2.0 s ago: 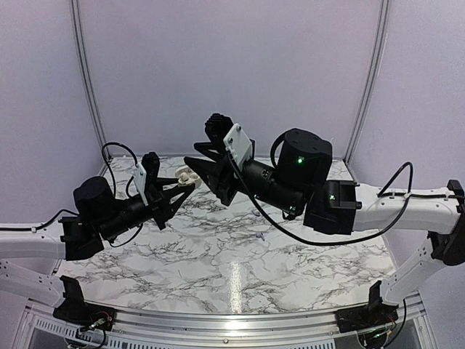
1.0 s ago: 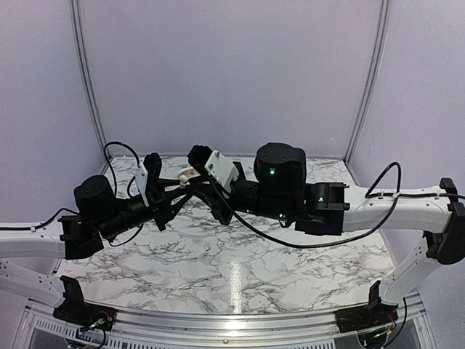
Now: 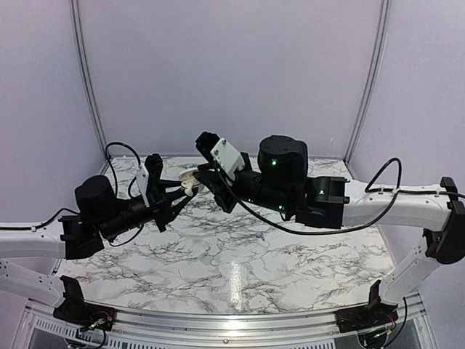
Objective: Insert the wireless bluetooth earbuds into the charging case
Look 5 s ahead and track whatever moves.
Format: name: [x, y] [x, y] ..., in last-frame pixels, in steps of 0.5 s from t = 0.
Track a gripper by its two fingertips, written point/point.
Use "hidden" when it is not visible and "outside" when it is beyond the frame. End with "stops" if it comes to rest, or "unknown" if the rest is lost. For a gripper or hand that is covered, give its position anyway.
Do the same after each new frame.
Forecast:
white charging case: [191, 180] [188, 179] [181, 177] [179, 176] [179, 177] [179, 177] [180, 180] [181, 198] [184, 214] [189, 226] [190, 233]
white earbud: [188, 190] [228, 247] [228, 247] [228, 247] [228, 247] [228, 247] hidden hidden hidden hidden hidden
white earbud: [195, 181] [193, 179] [187, 176] [184, 175] [184, 177] [184, 177] [185, 180] [186, 199] [190, 215] [193, 225] hidden
robot's left gripper: [190, 185]/[194, 191] [187, 183]/[192, 189] [178, 182]/[184, 186] [176, 181]/[182, 185] [176, 182]/[182, 187] [176, 183]/[182, 187] [176, 184]/[182, 189] [177, 198]/[182, 204] [177, 217]/[180, 225] [185, 225]/[188, 234] [192, 233]/[193, 243]
robot's right gripper: [196, 173]/[200, 168] [210, 177]/[217, 167] [236, 223]/[242, 215] [230, 246]/[238, 236] [227, 252]/[235, 244] [225, 250]/[232, 244] [228, 247]/[231, 243] [232, 236]/[235, 232] [232, 228]/[233, 224] [210, 231]/[211, 227] [200, 239]/[202, 235]

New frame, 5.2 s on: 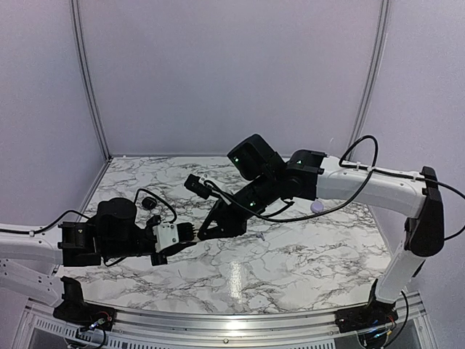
white charging case: [191, 235] [192, 235] [193, 236] hidden hidden hidden hidden [193, 226] [194, 222] [195, 216] [197, 213]
robot's left gripper: [192, 233]/[194, 243] [192, 233]/[194, 242] [193, 234]/[195, 243] [193, 234]/[195, 244] [192, 233]/[194, 242] [190, 225]/[193, 235] [192, 230]/[194, 240] [191, 228]/[193, 237] [190, 223]/[194, 232] [192, 217]/[196, 227] [192, 213]/[196, 222]
robot's right gripper: [200, 237]/[201, 234] [200, 242]/[201, 239] [199, 242]/[201, 238] [197, 242]/[199, 239] [195, 240]/[197, 236] [192, 232]/[194, 229] [193, 238]/[196, 235] [189, 236]/[195, 230] [189, 231]/[196, 222] [186, 220]/[193, 210] [198, 192]/[204, 178]

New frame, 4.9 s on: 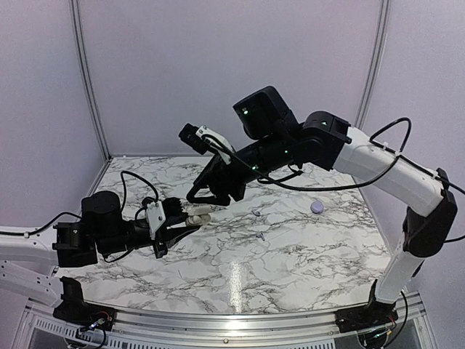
white charging case: [198, 216] [194, 204] [195, 204] [195, 204] [194, 203] [194, 201] [194, 199] [192, 195] [187, 191] [174, 198] [175, 207]
white earbud: [194, 219] [189, 206] [190, 204] [188, 206] [187, 204] [187, 203] [188, 201] [187, 199] hidden hidden hidden
white earbud: [205, 217] [199, 204] [200, 204] hidden hidden hidden hidden [198, 198] hidden hidden hidden
robot's left gripper: [194, 216]/[197, 226] [190, 205]/[193, 214] [192, 205]/[195, 213] [192, 205]/[195, 214] [191, 204]/[194, 213] [190, 201]/[193, 209] [191, 203]/[193, 211] [190, 200]/[193, 208] [182, 190]/[186, 193] [168, 199]/[173, 199] [171, 210]/[176, 208]
robot's right gripper: [189, 198]/[196, 185] [207, 196]/[214, 176] [196, 195]/[207, 163] [188, 203]/[199, 173] [191, 201]/[204, 172] [197, 201]/[206, 172] [204, 198]/[204, 176] [200, 213]/[194, 194] [214, 197]/[219, 171] [257, 166]/[274, 153] [268, 162]/[281, 159]

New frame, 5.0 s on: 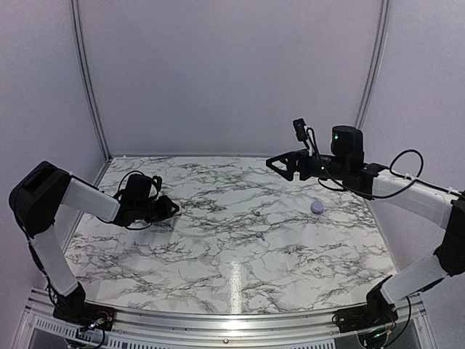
purple charging case: [317, 207] [317, 207] [317, 207] [317, 207] hidden hidden hidden [268, 185] [245, 194] [229, 200] [230, 200]
robot's left gripper: [171, 210]/[176, 209] [171, 209]/[176, 206] [161, 208]/[175, 203] [157, 189]/[180, 184] [152, 167]/[174, 160] [150, 159]/[172, 148] [150, 165]/[172, 155] [168, 172]/[183, 167] [199, 186]/[210, 186] [214, 194]/[223, 195] [222, 194]/[226, 195]
robot's right gripper: [268, 163]/[281, 159] [270, 164]/[279, 164] [276, 166]/[294, 162] [311, 192]/[333, 189] [309, 210]/[329, 207] [311, 210]/[324, 208] [303, 209]/[314, 206] [252, 188]/[261, 177] [226, 204]/[234, 187] stops

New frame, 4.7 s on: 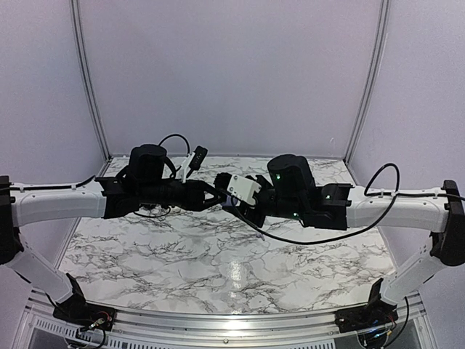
purple charging case: [230, 200] [230, 200] [230, 199] [223, 197] [217, 198] [217, 205] stops
robot's left gripper: [218, 197]/[225, 198] [222, 194]/[226, 195] [223, 195]/[226, 195] [216, 192]/[218, 194] [208, 195]/[210, 199] [211, 199]/[212, 205] [213, 207]/[214, 212] [212, 206]/[214, 211] [212, 207]/[214, 212] [210, 201]/[213, 210] [200, 188]/[205, 194]
robot's right gripper: [224, 207]/[231, 189] [225, 207]/[232, 189] [225, 206]/[233, 188] [234, 192]/[244, 170] [230, 214]/[231, 198] [225, 213]/[225, 201] [223, 213]/[223, 204] [222, 217]/[221, 210] stops

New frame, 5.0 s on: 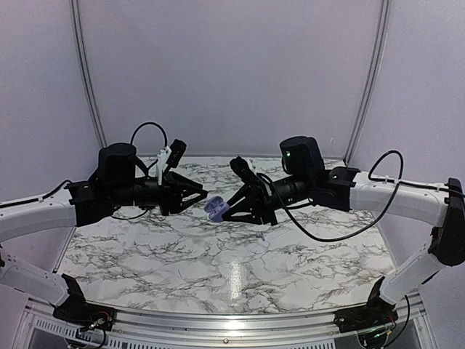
purple charging case: [217, 209] [223, 180] [210, 157] [208, 155] [205, 154] [205, 153] [204, 153] [205, 154] [204, 155] [205, 154] [199, 163]
robot's left gripper: [201, 188]/[205, 195] [180, 180]/[188, 192] [193, 164]/[196, 177] [201, 164]/[202, 175] [201, 161]/[202, 171] [201, 159]/[202, 170] [202, 161]/[202, 168] [202, 159]/[202, 168] [203, 159]/[203, 168] [203, 157]/[203, 165] [198, 163]/[198, 166]
robot's right gripper: [223, 217]/[222, 211] [227, 189]/[227, 183] [213, 167]/[212, 161] [208, 166]/[207, 159] [208, 164]/[207, 157] [207, 165]/[206, 158] [207, 165]/[206, 158] [207, 164]/[206, 158] [206, 168]/[205, 161] [208, 166]/[207, 159] [215, 176]/[213, 159]

